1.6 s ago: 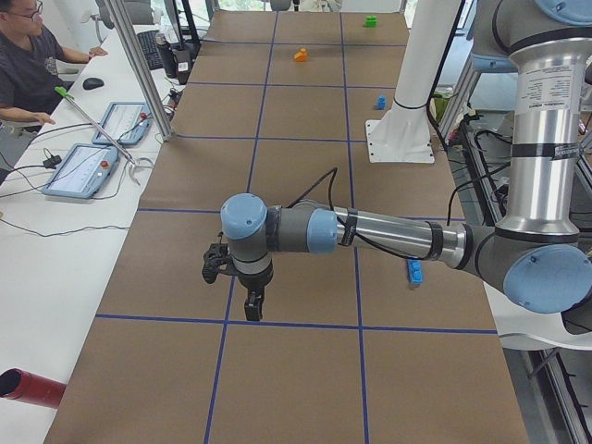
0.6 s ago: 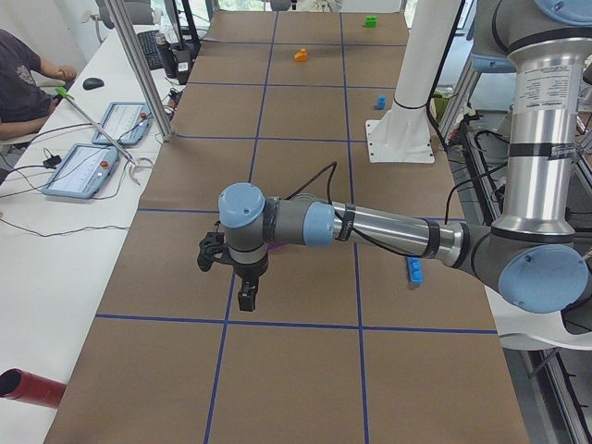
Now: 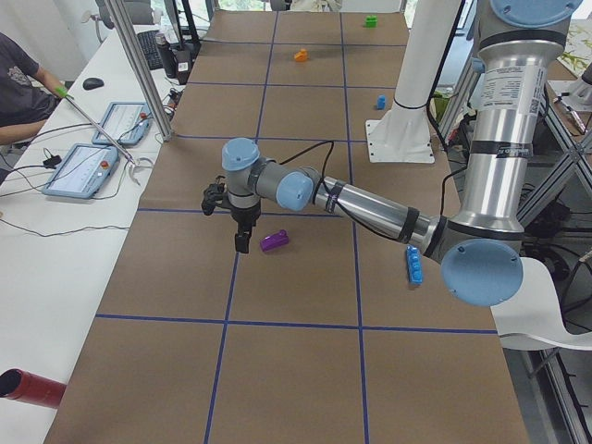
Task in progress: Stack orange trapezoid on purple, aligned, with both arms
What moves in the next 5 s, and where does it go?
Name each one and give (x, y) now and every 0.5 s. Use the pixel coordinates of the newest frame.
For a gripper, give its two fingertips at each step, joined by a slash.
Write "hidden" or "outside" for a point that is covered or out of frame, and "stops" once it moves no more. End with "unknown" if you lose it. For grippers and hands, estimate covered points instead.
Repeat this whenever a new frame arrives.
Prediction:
purple trapezoid block: (274, 241) (274, 241) (274, 241) (274, 241) (274, 241) (274, 241) (275, 236) (273, 211) (267, 163) (266, 141) (268, 134)
robot's left gripper: (244, 254)/(252, 229) (262, 236)/(261, 214) (273, 239)/(268, 219) (271, 248)/(267, 228) (275, 250)/(271, 230) (276, 251)/(272, 234) (275, 242)/(274, 235) (271, 208)/(270, 201) (265, 165)/(267, 159) (261, 133)/(265, 129) (261, 131)/(266, 128)

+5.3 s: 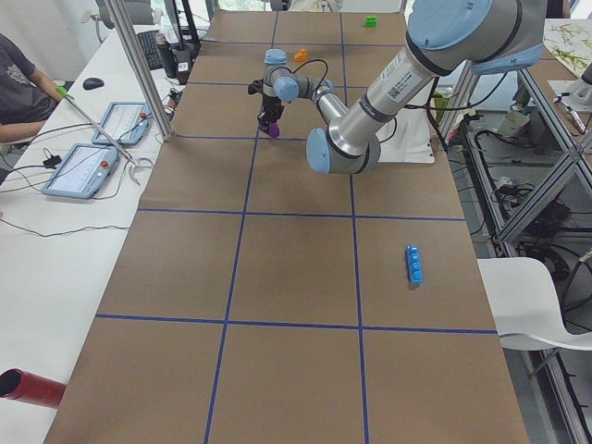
robot's left gripper: (268, 132)/(273, 129) (274, 137)/(279, 134) (272, 138)/(279, 134) (264, 133)/(277, 124) (241, 123)/(253, 111) (229, 121)/(241, 108) (225, 130)/(237, 117) stops
robot's right gripper: (285, 10)/(287, 4) (285, 10)/(286, 4) (284, 10)/(286, 4) (284, 10)/(285, 4) (286, 10)/(287, 4) (295, 29)/(295, 23) (301, 47)/(301, 40) (302, 54)/(302, 46) (301, 59)/(300, 51) stops

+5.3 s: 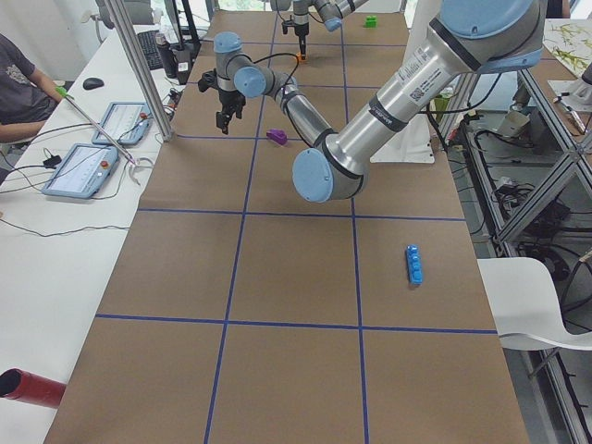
orange trapezoid block: (301, 55) (300, 55) (287, 60) (272, 67) (257, 74) (260, 102) (267, 114) (274, 121) (277, 123) stops
robot's left gripper: (226, 134)/(238, 119) (226, 133)/(239, 118) (223, 135)/(236, 120) (211, 157)/(226, 142) (199, 188)/(216, 172) (200, 207)/(217, 190) (202, 211)/(218, 194) stops
robot's right gripper: (303, 60)/(303, 55) (302, 59)/(302, 56) (290, 48)/(290, 46) (267, 49)/(269, 46) (257, 76)/(261, 72) (258, 112)/(263, 109) (268, 124)/(273, 120) (271, 127)/(277, 123) (274, 128)/(280, 125) stops

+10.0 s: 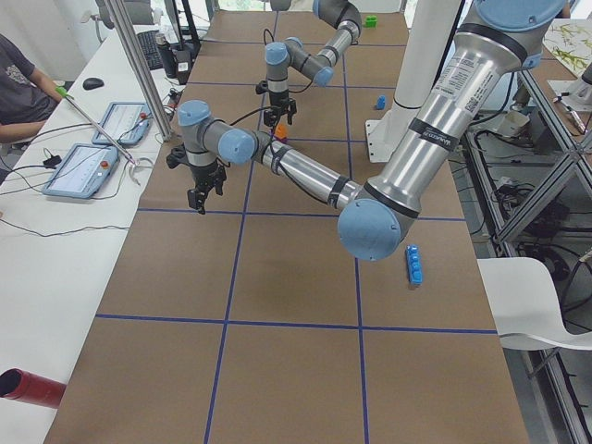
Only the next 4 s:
robot's left gripper: (203, 213)/(219, 196) (202, 213)/(218, 195) (194, 233)/(210, 212) (198, 281)/(217, 254) (225, 313)/(239, 282) (223, 317)/(235, 285) (227, 326)/(238, 293) stops
robot's right gripper: (272, 132)/(288, 124) (267, 98)/(282, 91) (262, 48)/(268, 39) (273, 19)/(274, 11) (286, 15)/(286, 8) (288, 8)/(289, 1) (292, 7)/(293, 0) stops

